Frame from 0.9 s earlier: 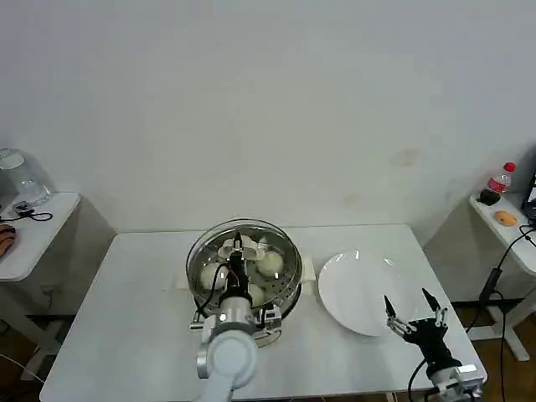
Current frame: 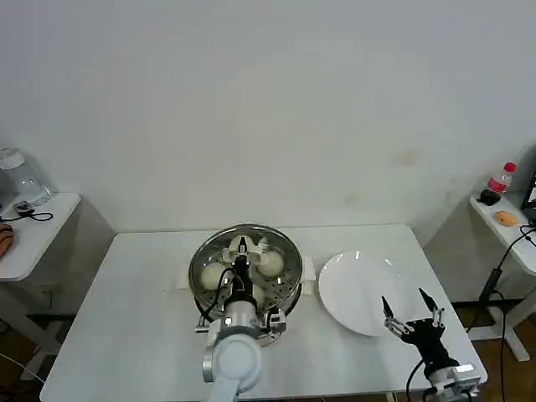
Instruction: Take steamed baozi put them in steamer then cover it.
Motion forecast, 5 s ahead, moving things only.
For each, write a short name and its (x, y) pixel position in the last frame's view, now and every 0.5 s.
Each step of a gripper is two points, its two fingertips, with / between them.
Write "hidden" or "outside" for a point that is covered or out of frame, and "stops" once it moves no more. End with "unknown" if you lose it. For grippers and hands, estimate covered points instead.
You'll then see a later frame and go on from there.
robot's left gripper: (248, 231)/(251, 252) (247, 232)/(251, 253) (249, 239)/(249, 239) (252, 241)/(252, 241) (252, 243)/(252, 243) (250, 242)/(250, 242) (249, 232)/(253, 253) (248, 233)/(254, 255) (233, 243)/(244, 265) (152, 269)/(188, 280) (114, 326)/(154, 323)
robot's right gripper: (386, 292)/(418, 286) (384, 294)/(416, 287) (383, 294)/(415, 288) (382, 294)/(414, 288) (381, 296)/(413, 289) (379, 297)/(411, 290) (378, 297)/(409, 291) (377, 298)/(409, 291) (379, 300)/(410, 293) (370, 309)/(401, 301) (361, 321)/(391, 312)

